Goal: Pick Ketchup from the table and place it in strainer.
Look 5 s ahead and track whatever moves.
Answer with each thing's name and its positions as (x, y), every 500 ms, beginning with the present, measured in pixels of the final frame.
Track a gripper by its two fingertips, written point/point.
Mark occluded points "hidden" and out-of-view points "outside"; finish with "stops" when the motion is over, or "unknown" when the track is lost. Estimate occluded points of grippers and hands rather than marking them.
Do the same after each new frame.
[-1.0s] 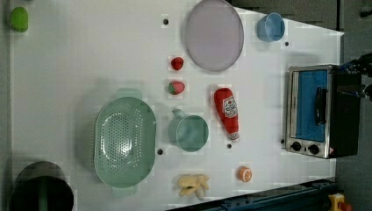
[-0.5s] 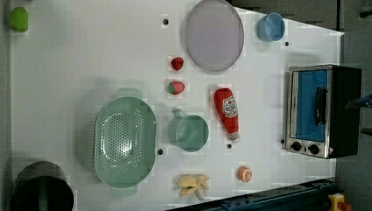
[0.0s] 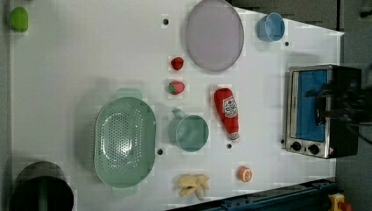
red plush ketchup bottle: (227, 112) (227, 112) (227, 112) (227, 113) (231, 115) (245, 109) (247, 112) (209, 126) (155, 148) (121, 141) (120, 140)
black robot gripper: (306, 94)/(320, 114) (267, 104)/(274, 112) (238, 109)/(242, 110) (223, 112)/(229, 112) (220, 112)/(226, 112) (233, 105)/(239, 107) (233, 108)/(239, 110) (193, 123)/(200, 126) (137, 145)/(145, 146) (122, 141)/(131, 142) (182, 126)/(190, 126)

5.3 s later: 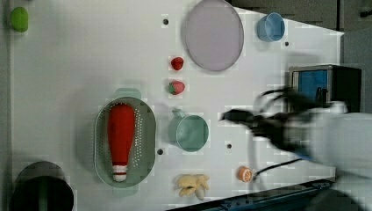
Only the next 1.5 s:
black robot gripper: (220, 117)/(228, 116) (344, 80)/(356, 109) (363, 91)/(370, 120) (342, 99)/(356, 127)

